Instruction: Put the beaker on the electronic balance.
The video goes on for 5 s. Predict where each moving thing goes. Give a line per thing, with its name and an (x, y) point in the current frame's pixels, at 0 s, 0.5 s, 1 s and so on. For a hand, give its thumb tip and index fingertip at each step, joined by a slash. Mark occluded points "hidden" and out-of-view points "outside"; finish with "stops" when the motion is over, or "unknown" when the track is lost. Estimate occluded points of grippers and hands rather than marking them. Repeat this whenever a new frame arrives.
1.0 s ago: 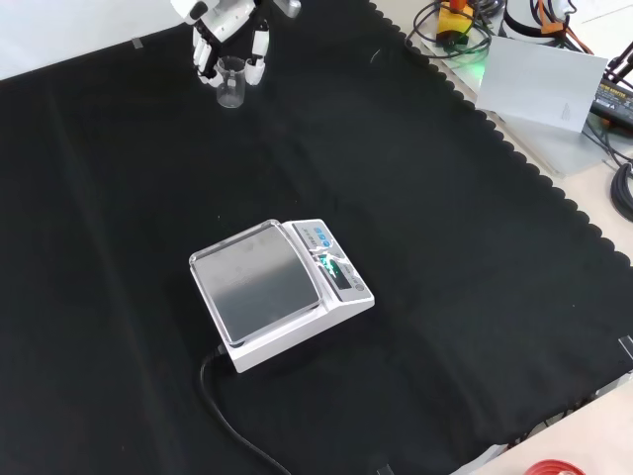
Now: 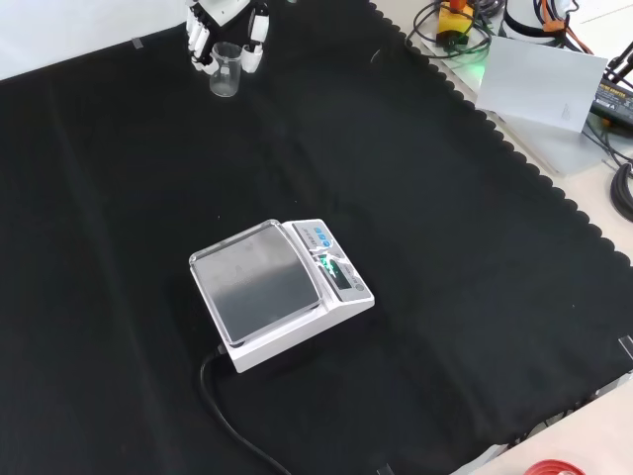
clear glass beaker: (226, 69) (223, 73) (219, 80) (224, 105) (234, 130) (247, 154) (259, 178) (268, 199) (265, 221) (254, 236) (249, 231)
white five-fingered robot hand: (246, 67)/(213, 68) (244, 71)/(210, 73) (242, 77)/(208, 81) (247, 100)/(213, 107) (257, 123)/(225, 134) (271, 146)/(239, 160) (283, 168)/(252, 186) (293, 189)/(261, 210) (290, 212)/(258, 233) (278, 225)/(246, 248) (273, 219)/(243, 244)

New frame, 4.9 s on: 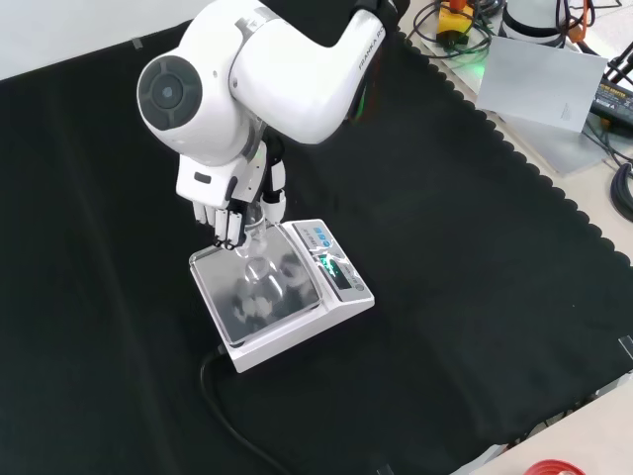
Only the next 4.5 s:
clear glass beaker: (248, 229) (253, 238) (256, 249) (255, 255) (255, 256) stops
white five-fingered robot hand: (272, 218)/(242, 242) (277, 224)/(247, 248) (280, 234)/(250, 260) (279, 241)/(249, 267) (279, 245)/(248, 269) (280, 246)/(248, 270) (276, 250)/(233, 294) (283, 240)/(226, 291) (278, 219)/(217, 261) (274, 184)/(211, 218)

